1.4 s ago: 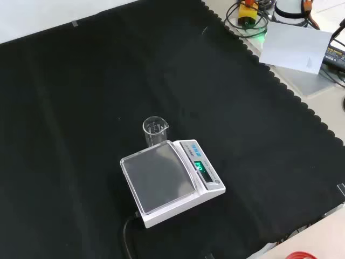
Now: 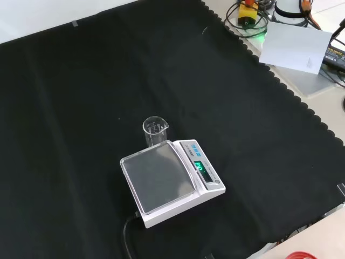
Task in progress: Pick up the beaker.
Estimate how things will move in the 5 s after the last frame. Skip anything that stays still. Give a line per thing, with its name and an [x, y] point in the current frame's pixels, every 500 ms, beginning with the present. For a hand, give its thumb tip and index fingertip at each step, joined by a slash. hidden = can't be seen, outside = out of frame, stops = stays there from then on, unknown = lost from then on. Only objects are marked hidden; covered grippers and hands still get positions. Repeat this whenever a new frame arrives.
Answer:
clear glass beaker: [156, 133] [156, 133] [156, 133] [156, 133] [156, 133] [156, 133] [156, 133] [156, 133] [159, 132] [161, 130] [155, 123]
white five-fingered robot hand: outside outside [198, 48]/[148, 35] [197, 76]/[148, 64] [190, 109]/[140, 105] [185, 124]/[137, 125] [186, 129]/[139, 132] [183, 132]/[141, 137] [177, 135]/[144, 139] [173, 137]/[148, 136] [168, 131]/[144, 128]

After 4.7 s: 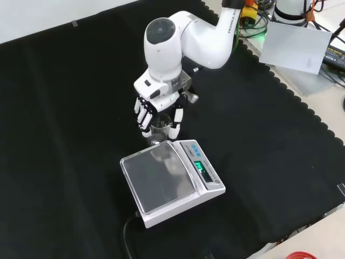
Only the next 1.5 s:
clear glass beaker: [160, 130] [153, 118] stops
white five-fingered robot hand: [172, 138]/[147, 136] [166, 127]/[142, 123] stops

